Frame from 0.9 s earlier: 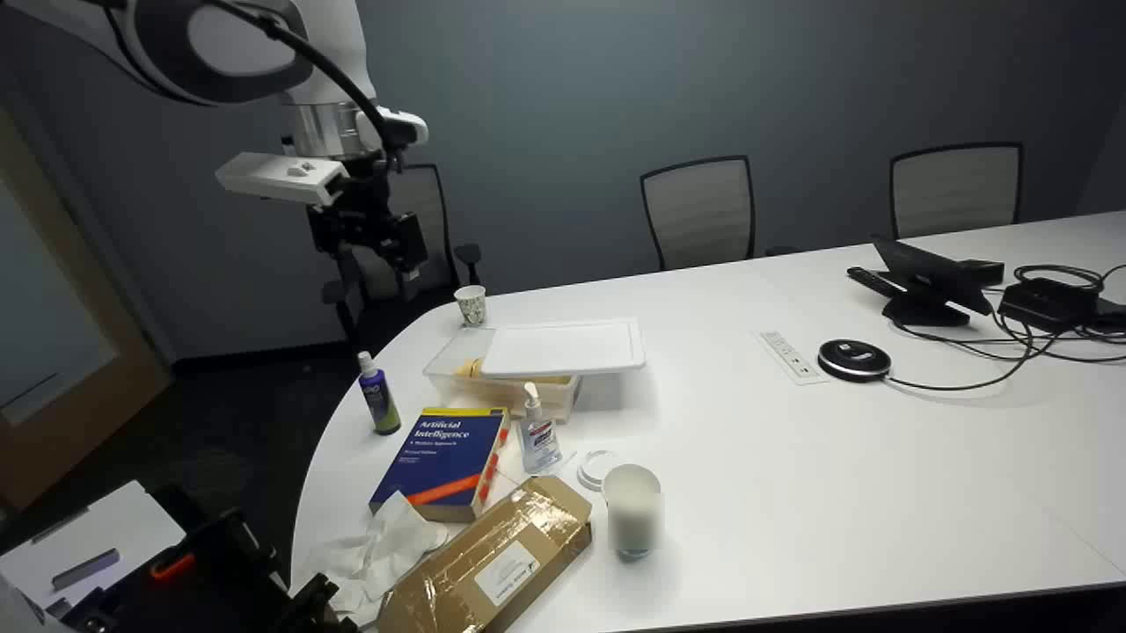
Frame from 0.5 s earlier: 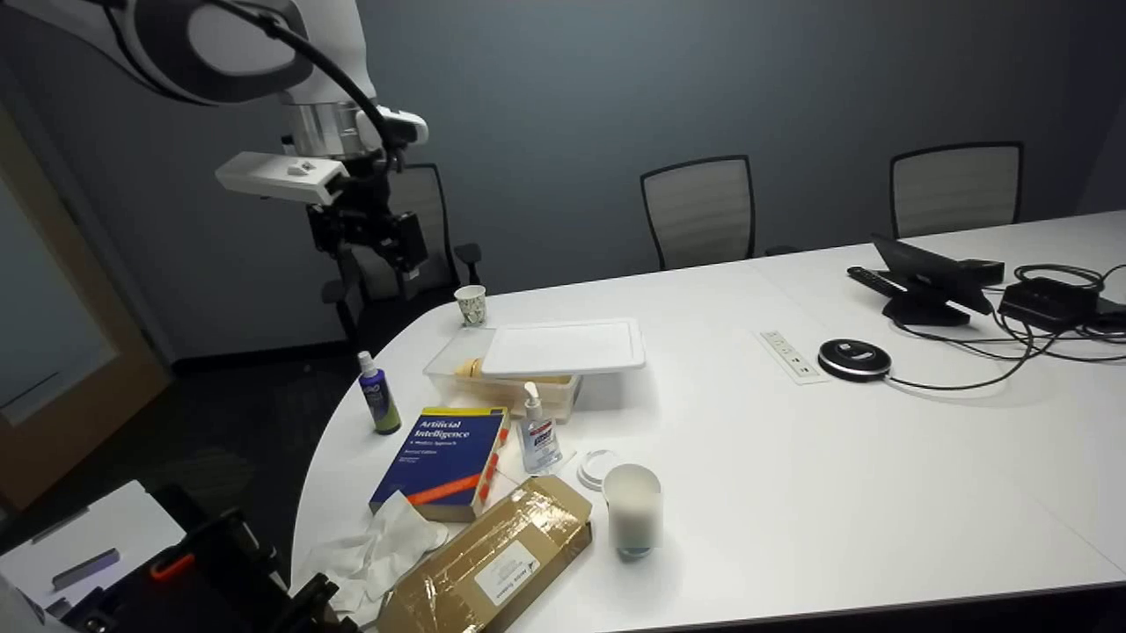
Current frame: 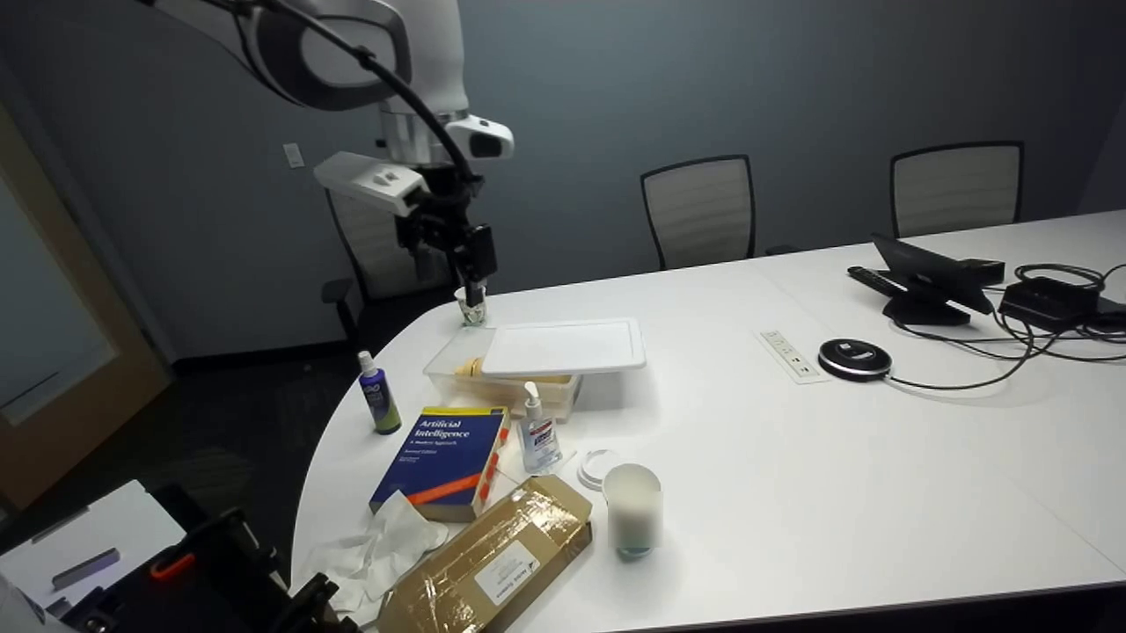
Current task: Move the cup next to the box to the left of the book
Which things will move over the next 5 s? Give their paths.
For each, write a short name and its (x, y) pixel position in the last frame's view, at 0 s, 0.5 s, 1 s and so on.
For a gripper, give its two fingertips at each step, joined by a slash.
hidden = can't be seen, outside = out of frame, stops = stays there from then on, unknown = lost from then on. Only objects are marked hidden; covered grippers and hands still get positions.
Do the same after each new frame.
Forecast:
large patterned paper cup: (632, 510) (632, 510) (632, 510) (631, 510) (626, 510) (626, 505) (640, 478) (601, 408) (554, 368) (496, 373) (438, 378)
gripper: (471, 301)/(425, 281) (585, 357)/(547, 328) (618, 438)/(591, 398) (610, 484)/(589, 440) (612, 514)/(594, 470) (613, 498)/(607, 482) (631, 460)/(630, 459) (629, 386)/(629, 386) (532, 347)/(532, 347) (452, 348)/(451, 348) (416, 367)/(416, 366)

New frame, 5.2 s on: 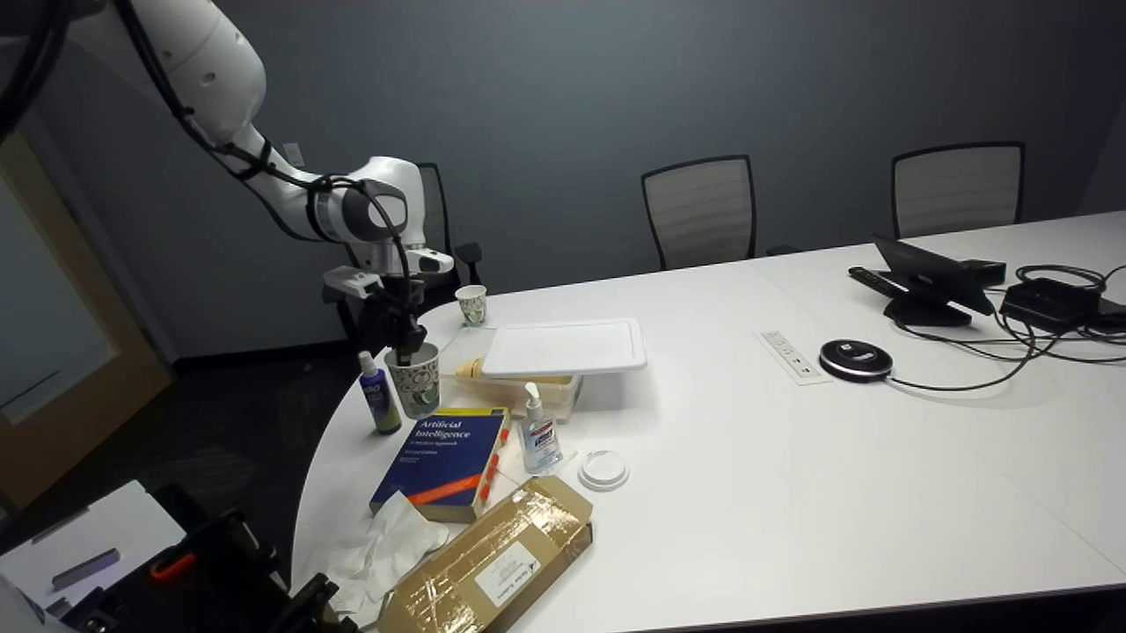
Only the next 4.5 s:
large patterned paper cup: (415, 380) (398, 394) (381, 407) (358, 425) (342, 440) (348, 448) (353, 454) stops
gripper: (405, 372)/(404, 372) (381, 382)/(380, 382) (380, 387)/(380, 386) (344, 419)/(343, 419) (330, 432)/(329, 432) (338, 442)/(337, 441) (346, 448)/(343, 447) (352, 439)/(333, 434) (343, 405)/(319, 401) (353, 368)/(331, 359)

